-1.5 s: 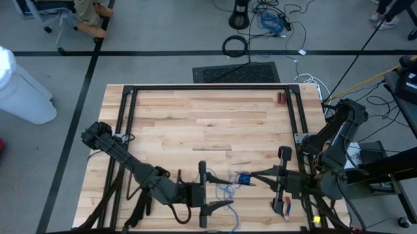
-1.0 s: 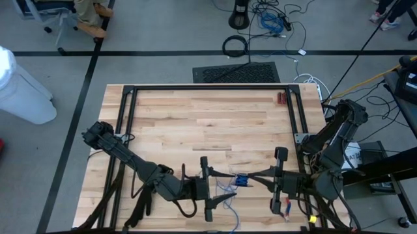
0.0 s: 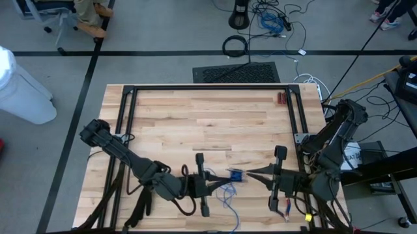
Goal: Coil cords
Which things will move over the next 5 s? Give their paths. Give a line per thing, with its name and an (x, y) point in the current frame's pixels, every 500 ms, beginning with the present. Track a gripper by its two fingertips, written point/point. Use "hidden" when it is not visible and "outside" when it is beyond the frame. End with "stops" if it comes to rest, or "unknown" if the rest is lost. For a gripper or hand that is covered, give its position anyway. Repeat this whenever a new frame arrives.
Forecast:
spool of blue wire: (237, 175) (232, 173) (227, 171) (224, 170) (225, 174) (225, 175) (229, 168) (233, 161) (238, 153) (242, 150) (245, 145)
robot's left gripper: (231, 178)/(231, 179) (219, 172)/(219, 172) (219, 172)/(219, 172) (219, 174)/(219, 174) (220, 178)/(220, 178) (220, 177)/(220, 179) (216, 171)/(217, 179) (214, 166)/(215, 174) (225, 162)/(227, 170) (235, 159)/(238, 166) (236, 165)/(236, 166)
robot's right gripper: (248, 174)/(248, 173) (247, 170)/(247, 165) (237, 174)/(238, 168) (233, 171)/(233, 163) (231, 175)/(232, 166) (231, 172)/(231, 172) (232, 166)/(232, 166) (239, 157)/(239, 157) (246, 150)/(246, 150) (251, 146)/(251, 146) (252, 143)/(252, 143)

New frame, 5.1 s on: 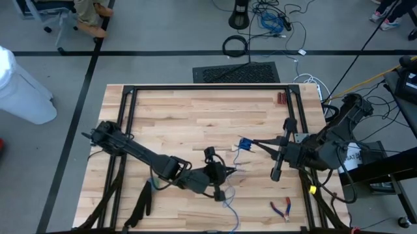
spool of blue wire: (245, 144) (249, 137) (252, 131) (252, 131) (249, 138) (246, 143) (241, 139) (230, 132) (226, 131) (223, 139) (220, 151)
loose blue wire: (229, 189) (224, 184) (219, 180) (216, 179) (214, 177) (218, 175) (224, 178) (227, 179) (227, 180) (220, 181) (218, 184)
robot's left gripper: (236, 168)/(236, 169) (219, 175)/(219, 175) (202, 180)/(202, 180) (194, 180)/(194, 180) (197, 168)/(198, 168) (211, 153)/(211, 153) (232, 154)/(233, 154) (241, 161)/(242, 162) (240, 174)/(240, 175) (211, 163)/(211, 164) (217, 167)/(217, 168)
robot's right gripper: (253, 141)/(253, 141) (259, 131)/(259, 131) (261, 128)/(261, 128) (261, 128)/(261, 128) (257, 136)/(257, 136) (255, 141)/(255, 141) (250, 141)/(250, 141) (238, 130)/(238, 130) (234, 128)/(234, 128) (230, 138)/(230, 138) (225, 148)/(225, 148)

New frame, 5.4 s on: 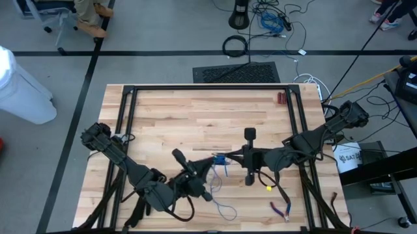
spool of blue wire: (220, 160) (232, 160) (248, 165) (255, 170) (264, 172) (269, 172) (263, 167) (246, 154) (229, 142) (224, 142) (223, 146)
loose blue wire: (218, 186) (215, 179) (214, 177) (215, 176) (217, 176) (219, 176) (222, 176) (224, 178) (225, 181) (221, 181) (215, 180)
robot's left gripper: (215, 157)/(216, 157) (205, 161)/(205, 161) (200, 158)/(201, 159) (201, 155)/(201, 155) (201, 156)/(201, 156) (201, 156)/(201, 156) (216, 155)/(216, 155) (233, 156)/(233, 156) (243, 164)/(243, 165) (241, 174)/(241, 174) (230, 169)/(230, 170)
robot's right gripper: (226, 155)/(226, 155) (238, 155)/(238, 155) (256, 159)/(256, 159) (263, 165)/(263, 165) (272, 168)/(272, 168) (280, 169)/(280, 169) (271, 162)/(271, 162) (255, 153)/(255, 153) (236, 138)/(236, 138) (231, 136)/(231, 136) (231, 138)/(231, 138)

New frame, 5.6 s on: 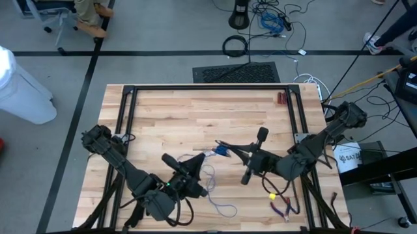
spool of blue wire: (222, 150) (232, 157) (243, 165) (248, 168) (248, 167) (248, 173) (247, 175) (244, 174) (243, 174) (247, 177) (253, 179)
loose blue wire: (208, 179) (212, 178) (216, 177) (219, 178) (221, 182) (220, 185) (220, 186) (219, 186) (219, 185) (220, 187) (224, 189)
robot's left gripper: (204, 154)/(204, 154) (204, 154)/(204, 155) (207, 155)/(207, 156) (225, 161)/(225, 161) (223, 165)/(225, 170) (226, 172)/(228, 180) (236, 179)/(237, 188) (238, 178)/(239, 187) (232, 177)/(233, 186) (226, 179)/(228, 188) (227, 187)/(229, 196)
robot's right gripper: (229, 147)/(229, 147) (248, 159)/(248, 159) (255, 163)/(255, 163) (255, 163)/(255, 163) (255, 162)/(255, 162) (255, 163)/(255, 163) (254, 170)/(254, 170) (249, 168)/(249, 168) (250, 169)/(250, 169) (260, 174)/(260, 174) (267, 178)/(267, 178)

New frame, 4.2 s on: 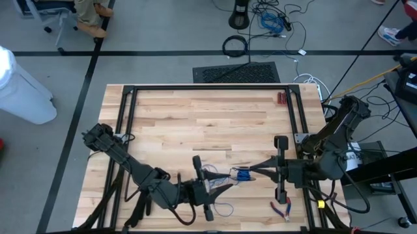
spool of blue wire: (243, 175) (250, 178) (256, 180) (261, 182) stops
loose blue wire: (218, 185) (222, 188) (225, 190) (229, 192) (230, 191) (230, 191) (231, 192) (230, 191) (230, 190) (227, 188) (223, 186)
robot's left gripper: (231, 176)/(233, 184) (222, 185)/(224, 193) (231, 184)/(233, 194) (232, 176)/(237, 190) (232, 178)/(234, 183) (231, 183)/(231, 185) (234, 185)/(235, 193) (235, 184)/(237, 192) (236, 181)/(238, 188) (230, 174)/(230, 174) (216, 164)/(216, 165)
robot's right gripper: (250, 169)/(250, 169) (265, 177)/(265, 177) (267, 177)/(267, 177) (268, 176)/(268, 176) (269, 176)/(269, 176) (271, 178)/(271, 178) stops

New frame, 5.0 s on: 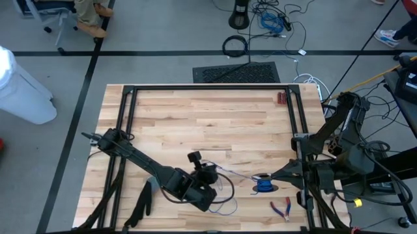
spool of blue wire: (264, 184) (271, 187) (281, 172) (292, 150) (291, 150) (283, 164) (274, 179) (272, 185) (264, 181) (255, 169) (257, 182)
robot's left gripper: (216, 164)/(216, 165) (200, 157)/(200, 157) (196, 158)/(196, 158) (195, 163)/(195, 163) (194, 164)/(194, 164) (198, 168)/(200, 173) (204, 167)/(206, 174) (227, 188)/(228, 196) (236, 184)/(238, 191) (235, 184)/(237, 192) (236, 188)/(238, 196)
robot's right gripper: (272, 177)/(272, 177) (274, 179)/(274, 179) (290, 166)/(290, 166) (302, 141)/(302, 141) (307, 132)/(307, 132) (296, 147)/(296, 147) (280, 175)/(280, 175) (278, 180)/(278, 180) (269, 175)/(269, 175) (261, 164)/(261, 164) (261, 177)/(261, 177)

